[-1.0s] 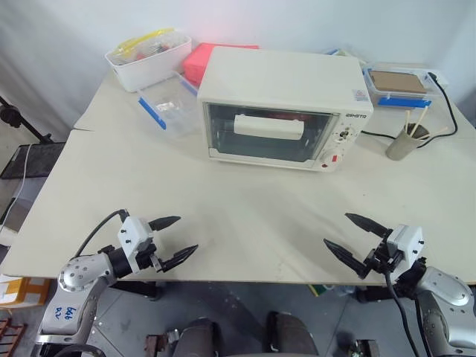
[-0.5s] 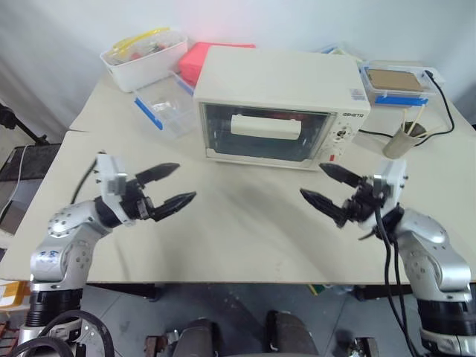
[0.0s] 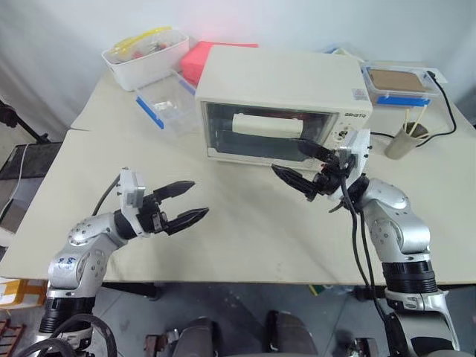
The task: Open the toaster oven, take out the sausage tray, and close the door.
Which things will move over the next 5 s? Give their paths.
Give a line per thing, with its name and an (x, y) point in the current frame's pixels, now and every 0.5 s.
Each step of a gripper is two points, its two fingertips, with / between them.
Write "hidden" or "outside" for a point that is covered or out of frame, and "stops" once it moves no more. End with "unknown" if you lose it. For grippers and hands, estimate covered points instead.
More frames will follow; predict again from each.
glass oven door with white handle: (265, 134) (263, 134) (266, 134) (264, 134) (266, 141) (265, 164) (264, 178) (259, 187) (253, 190) (251, 190) (248, 190)
metal baking tray: (270, 112) (269, 112) (271, 112) (269, 112) (272, 112) (273, 112) (274, 112) (270, 112) (265, 112) (261, 112) (257, 112)
red sausage: (288, 114) (286, 114) (289, 114) (287, 114) (289, 114) (290, 114) (292, 113) (288, 114) (283, 114) (280, 113) (277, 112)
left gripper: (196, 182)/(209, 209) (196, 189)/(210, 213) (199, 186)/(213, 211) (200, 184)/(213, 211) (193, 176)/(204, 199) (174, 142)/(179, 151) (218, 152)/(220, 156) (227, 181)/(228, 183) (217, 193)/(223, 203) (199, 190)/(216, 215) (205, 181)/(222, 208)
right gripper: (291, 139)/(271, 165) (288, 147)/(270, 173) (287, 144)/(266, 170) (293, 144)/(272, 169) (294, 150)/(272, 177) (291, 183)/(272, 218) (292, 198)/(277, 234) (332, 194)/(308, 225) (313, 159)/(292, 184) (257, 118)/(254, 132) (251, 118)/(249, 124)

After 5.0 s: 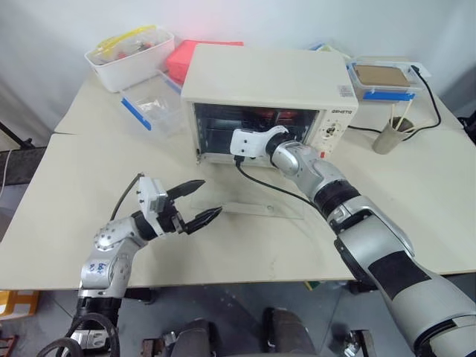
glass oven door with white handle: (248, 190) (245, 190) (248, 190) (253, 190) (254, 190) (254, 190) (253, 190) (251, 189) (251, 189) (254, 176) (270, 132)
metal baking tray: (257, 112) (254, 111) (259, 137) (267, 170) (267, 173) (259, 172) (250, 177) (217, 185) (155, 197) (132, 193) (150, 198)
red sausage: (264, 113) (261, 112) (253, 142) (245, 178) (245, 190) (237, 190) (230, 192) (195, 198) (132, 210) (115, 211) (132, 213)
red sausage: (277, 112) (274, 112) (279, 140) (287, 176) (286, 181) (277, 178) (272, 181) (241, 185) (184, 187) (159, 177) (180, 186)
red sausage: (280, 116) (277, 115) (284, 147) (295, 186) (297, 187) (289, 184) (282, 187) (250, 189) (193, 189) (170, 176) (189, 187)
left gripper: (205, 181)/(222, 208) (203, 124)/(221, 146) (201, 118)/(217, 139) (199, 121)/(214, 140) (201, 171)/(198, 175) (225, 165)/(219, 172) (220, 175)/(217, 179) (187, 187)/(185, 191) (128, 209)/(127, 213) (109, 210)/(110, 216) (127, 211)/(127, 216)
right gripper: (251, 118)/(249, 124) (248, 118)/(246, 121) (251, 149)/(251, 153) (257, 189)/(259, 193) (258, 193)/(259, 196) (251, 192)/(252, 195) (254, 194)/(252, 205) (278, 200)/(273, 216) (323, 215)/(324, 217) (295, 194)/(295, 197) (326, 152)/(323, 160)

